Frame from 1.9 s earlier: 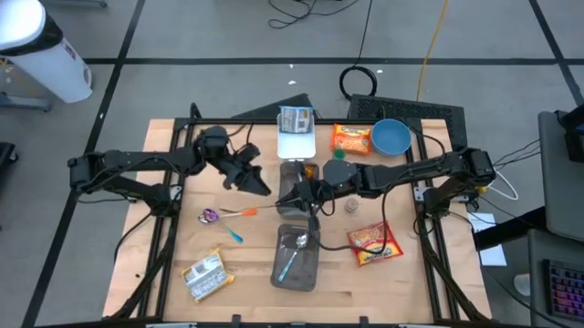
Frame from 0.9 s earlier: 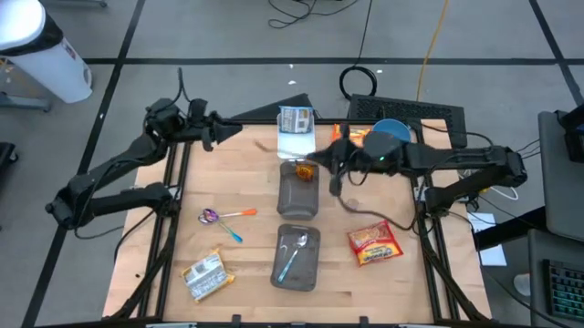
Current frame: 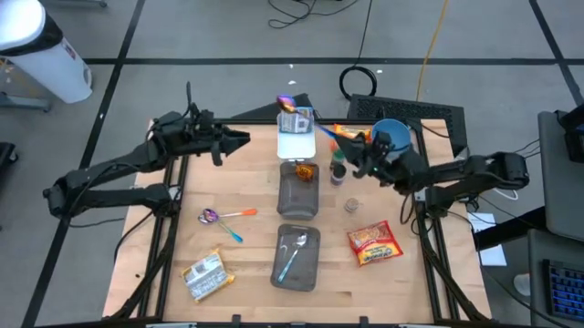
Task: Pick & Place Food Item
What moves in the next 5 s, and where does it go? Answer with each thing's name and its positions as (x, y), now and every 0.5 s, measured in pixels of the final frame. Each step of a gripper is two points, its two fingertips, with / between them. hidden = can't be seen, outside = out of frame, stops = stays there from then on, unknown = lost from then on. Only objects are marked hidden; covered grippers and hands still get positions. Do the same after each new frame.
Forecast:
iridescent spoon: (305, 116) (299, 123) (296, 124) (294, 128) (292, 130) (290, 132) (288, 135) (277, 155) (265, 179) (259, 209) (271, 223)
robot's left gripper: (251, 135)/(251, 139) (280, 141)/(279, 145) (281, 130)/(280, 134) (275, 123)/(273, 127) (274, 121)/(272, 125) (271, 124)/(271, 124) (271, 129)/(271, 129) (268, 138)/(268, 138) (250, 171)/(250, 171) (260, 206)/(260, 206) (301, 236)/(301, 236)
robot's right gripper: (335, 136)/(335, 136) (331, 148)/(331, 148) (330, 147)/(330, 147) (328, 149)/(328, 149) (326, 151)/(326, 151) (324, 154)/(323, 154) (322, 157)/(320, 153) (330, 149)/(325, 141) (330, 147)/(329, 139) (329, 146)/(329, 139) (329, 165)/(328, 157)

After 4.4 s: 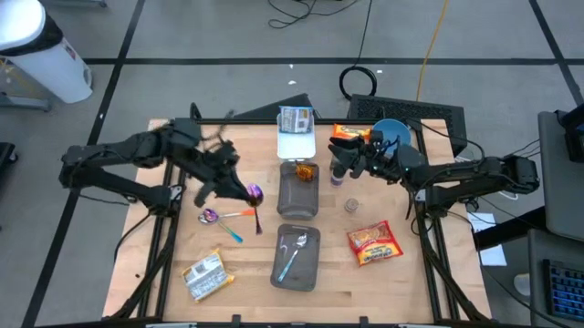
iridescent spoon: (256, 206) (269, 220) (281, 234) (294, 249) (293, 251) (293, 253) (293, 254) (293, 253) (292, 250) stops
robot's left gripper: (252, 197)/(252, 198) (293, 233)/(293, 233) (304, 238)/(304, 238) (305, 226)/(305, 226) (309, 234)/(309, 234) (308, 238)/(308, 238) (309, 246)/(309, 246) (309, 247)/(309, 247) (308, 236)/(308, 237) (313, 235)/(313, 235) (313, 233)/(314, 233)
robot's right gripper: (329, 145)/(329, 139) (326, 164)/(324, 156) (353, 161)/(353, 150) (353, 162)/(354, 151) stops

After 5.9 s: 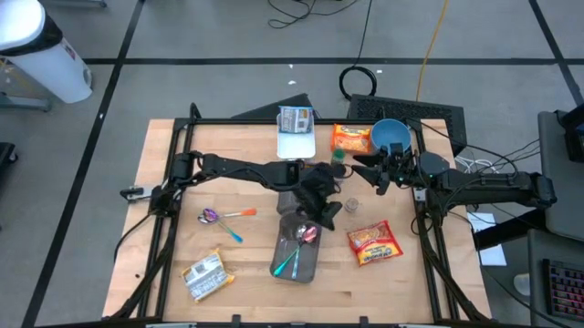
robot's left gripper: (332, 231)/(333, 232) (327, 196)/(328, 197) (267, 162)/(268, 163) (232, 174)/(233, 176) (236, 191)/(237, 193) (245, 176)/(248, 184) (254, 133)/(259, 144) (270, 134)/(276, 141) (275, 138)/(280, 145) stops
robot's right gripper: (352, 166)/(353, 157) (351, 171)/(352, 163) (349, 178)/(349, 171) (342, 170)/(345, 166) (333, 150)/(335, 148) (342, 135)/(340, 134) (348, 135)/(339, 131) (335, 155)/(333, 144) (337, 178)/(342, 165) (343, 183)/(352, 172) (341, 178)/(350, 169)

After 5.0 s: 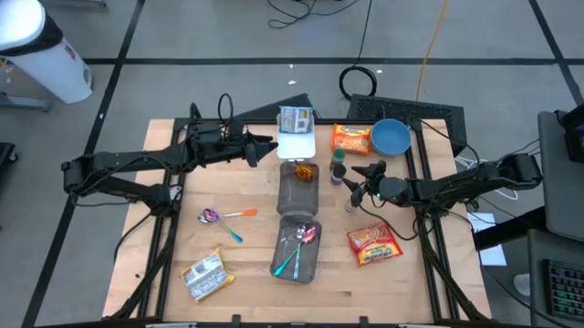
purple bottle with black cap: (338, 175) (338, 175) (337, 175) (337, 173) (332, 177) (327, 179) (327, 172) (327, 165) (321, 161) (359, 208) (365, 212)
small clear shaker: (351, 206) (351, 206) (351, 206) (351, 206) (351, 206) (351, 206) (351, 206) (351, 206) (351, 206) (370, 213) (380, 217)
robot's left gripper: (274, 138)/(279, 143) (274, 138)/(279, 143) (274, 138)/(279, 144) (274, 139)/(279, 145) (274, 139)/(279, 145) (274, 140)/(279, 146) (274, 150)/(279, 157) (252, 183)/(258, 195) (265, 199)/(269, 212) (270, 199)/(274, 212) (262, 190)/(267, 203)
robot's right gripper: (341, 178)/(350, 169) (335, 178)/(343, 169) (334, 174)/(343, 166) (335, 172)/(342, 166) (333, 175)/(339, 169) (323, 180)/(327, 172) (326, 173)/(330, 165) (328, 162)/(332, 153) (326, 153)/(328, 147) (326, 155)/(327, 152) (325, 158)/(327, 154)

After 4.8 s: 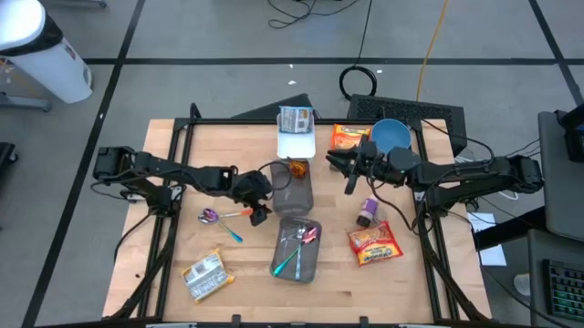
robot's left gripper: (269, 199)/(273, 212) (258, 168)/(265, 181) (263, 154)/(271, 164) (265, 154)/(273, 165) (263, 147)/(271, 158) (268, 141)/(272, 151) (273, 156)/(275, 168) (274, 151)/(277, 162) (282, 156)/(286, 165) (287, 173)/(289, 183) (288, 174)/(289, 184)
robot's right gripper: (326, 156)/(327, 152) (325, 158)/(327, 154) (326, 157)/(327, 153) (326, 154)/(328, 150) (327, 153)/(329, 149) (324, 136)/(325, 126) (333, 166)/(330, 145) (355, 199)/(344, 186) (382, 206)/(371, 195) (372, 203)/(360, 194) (372, 201)/(362, 193)

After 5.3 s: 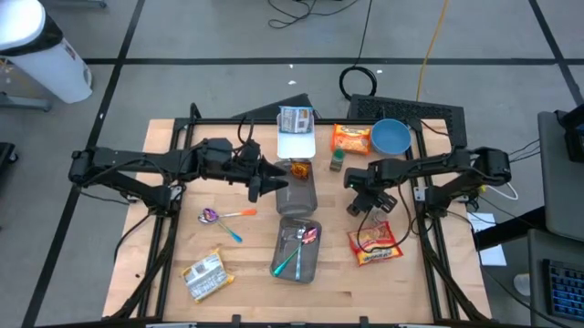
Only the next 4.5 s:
purple bottle with black cap: (360, 203) (360, 203) (360, 202) (357, 195) (344, 160) (316, 157) (298, 166) (295, 166) (295, 169) (295, 170)
robot's left gripper: (288, 173)/(289, 183) (288, 173)/(289, 184) (288, 174)/(289, 185) (288, 174)/(289, 185) (288, 173)/(289, 184) (290, 154)/(292, 169) (290, 147)/(291, 163) (301, 152)/(302, 167) (304, 149)/(304, 163) (304, 154)/(304, 167)
robot's right gripper: (369, 202)/(360, 194) (369, 205)/(359, 197) (366, 204)/(359, 196) (364, 198)/(358, 190) (337, 171)/(338, 160) (308, 170)/(309, 160) (286, 183)/(286, 173) (286, 183)/(286, 174) stops

